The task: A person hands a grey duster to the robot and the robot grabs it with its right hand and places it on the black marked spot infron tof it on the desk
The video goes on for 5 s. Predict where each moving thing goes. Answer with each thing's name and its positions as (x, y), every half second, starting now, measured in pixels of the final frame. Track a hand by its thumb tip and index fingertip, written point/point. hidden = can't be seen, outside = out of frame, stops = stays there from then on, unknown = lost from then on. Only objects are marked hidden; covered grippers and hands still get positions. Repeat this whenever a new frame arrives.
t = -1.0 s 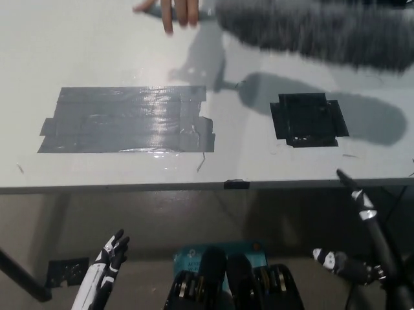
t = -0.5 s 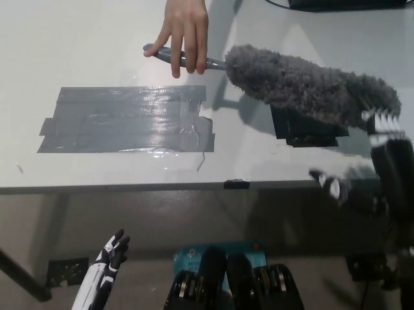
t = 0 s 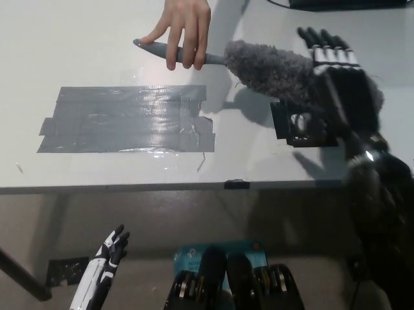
grey fluffy duster: (269, 70) (274, 79) (282, 75) (284, 57) (291, 67) (291, 104) (304, 93) (326, 107) (335, 116) stops
left robot hand: (127, 234)/(123, 225) (127, 229)/(124, 215) (127, 227)/(125, 211) (128, 225)/(126, 208) (128, 221)/(127, 205) (129, 220)/(127, 203) (128, 218)/(127, 202) (129, 217)/(128, 201) (131, 204)/(130, 188) (132, 195)/(131, 180) (132, 222)/(131, 208)
right robot hand: (289, 119)/(299, 28) (291, 95)/(286, 34) (299, 85)/(292, 31) (305, 70)/(296, 11) (309, 76)/(299, 35) (301, 101)/(291, 58) (313, 91)/(303, 41) (332, 88)/(335, 20) (333, 60)/(366, 3) (330, 102)/(365, 0) (303, 266)/(325, 161)
human hand: (139, 42)/(171, 69) (144, 38)/(171, 66) (150, 16)/(177, 52) outside outside outside outside outside outside outside outside

